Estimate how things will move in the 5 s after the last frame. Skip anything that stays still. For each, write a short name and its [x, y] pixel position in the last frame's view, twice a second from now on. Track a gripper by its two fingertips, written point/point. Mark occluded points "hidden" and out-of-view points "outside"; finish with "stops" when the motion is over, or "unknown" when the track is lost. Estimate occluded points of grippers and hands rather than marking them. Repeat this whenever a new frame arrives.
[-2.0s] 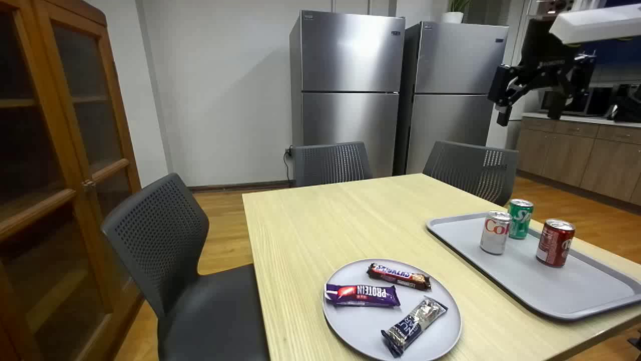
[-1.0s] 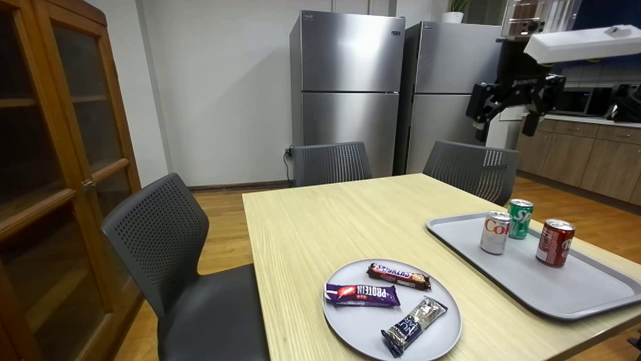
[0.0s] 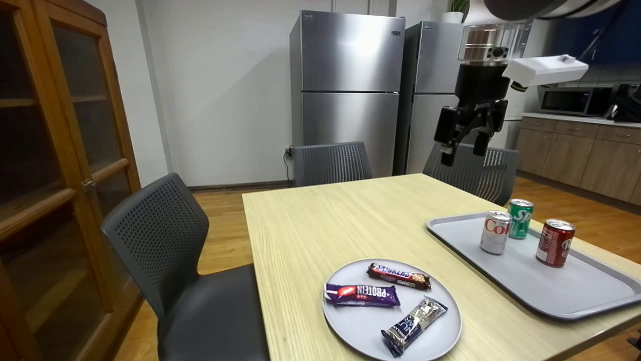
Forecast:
gripper: [476, 154]/[449, 165] [440, 166]/[417, 180] [415, 187]/[395, 205] [404, 210]/[388, 234] [395, 231]/[384, 261] [383, 249]/[373, 283] [374, 262]/[362, 295] [368, 266]/[356, 298] [369, 273]/[357, 306] [371, 279]/[359, 312] [371, 289]/[360, 315]

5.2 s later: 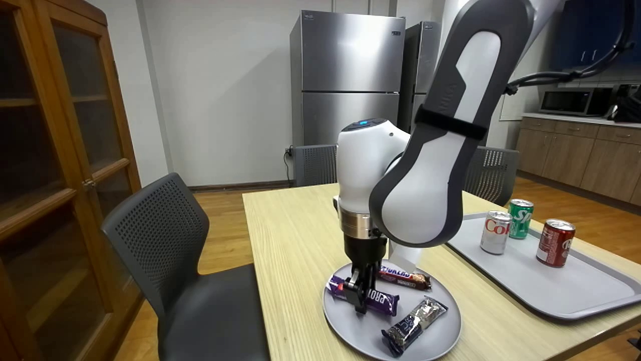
purple protein bar: [363, 296] [356, 287] [338, 263] [318, 252] [303, 257] [299, 264] [295, 271] stops
gripper: [368, 293]/[361, 311] [360, 289]/[357, 294] [342, 263]/[339, 268] [320, 251]/[317, 256] [305, 257]/[301, 262] [299, 265]/[296, 270] [300, 249]/[286, 266] [309, 236]/[290, 259] [328, 237]/[310, 260] [354, 243]/[339, 267] [380, 254]/[367, 280]

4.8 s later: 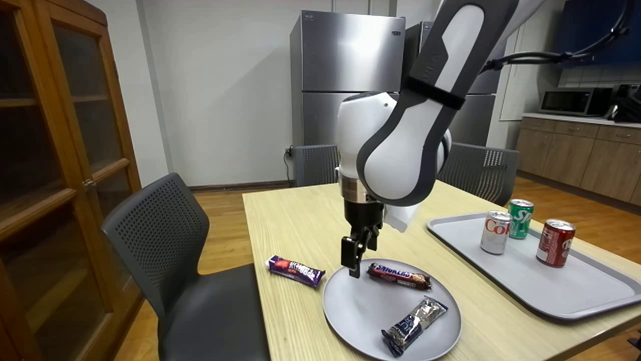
brown Snickers bar: [399, 276] [399, 276] [399, 276] [399, 276] [399, 276] [399, 276] [399, 278] [394, 279] [375, 264] [348, 248] [326, 243]
gripper: [370, 250]/[356, 275] [391, 254]/[378, 280] [396, 259]/[383, 286] [399, 268]/[387, 295] [400, 269]/[387, 296] [403, 269]/[388, 294] [400, 275]/[389, 292] [391, 280]/[388, 283] [374, 265]/[371, 268] [347, 247]/[344, 250] [324, 243]/[321, 246]

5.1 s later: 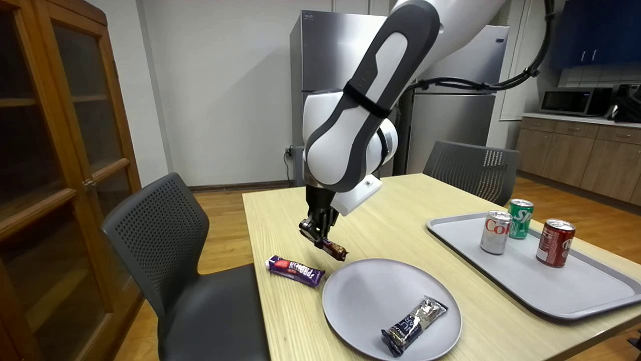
brown Snickers bar: [324, 243] [313, 250] [309, 257] stops
gripper: [322, 244]/[319, 247] [312, 251]/[309, 253] [311, 243]/[300, 253] [312, 226]/[292, 245] [323, 230]/[307, 251] [352, 242]/[344, 268] [385, 258]/[387, 287] [402, 278]/[415, 309] [409, 278]/[429, 310] [407, 292]/[437, 326] [404, 304]/[436, 339]

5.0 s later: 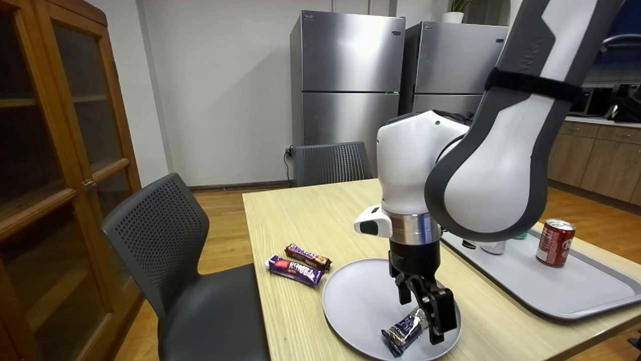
silver and navy snack bar: [414, 325] [414, 325] [414, 325] [411, 320] [407, 314] [394, 293] [376, 265] [359, 242] [343, 239] [331, 238] [324, 243]
gripper: [404, 304]/[436, 339] [397, 305]/[426, 339] [396, 307]/[424, 340] [396, 310]/[414, 331] [400, 315]/[408, 326] [389, 300]/[397, 310] [369, 266]/[374, 276] [354, 243]/[355, 251] [338, 240]/[336, 248] [328, 238]/[323, 245] [322, 241]/[316, 247]

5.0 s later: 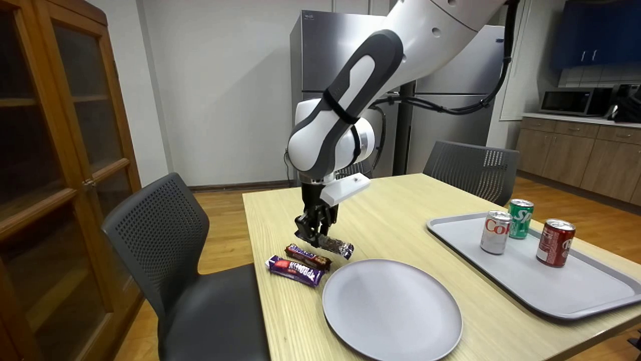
gripper: [322, 241]/[316, 247] [326, 235]/[310, 246] [336, 218]/[314, 231] [359, 201]/[335, 212] [394, 190]/[367, 200] [430, 187]/[401, 194] [466, 187]/[433, 192] [493, 188]/[458, 192] [505, 191]/[469, 193] [517, 202]/[480, 204] [528, 215]/[489, 216]

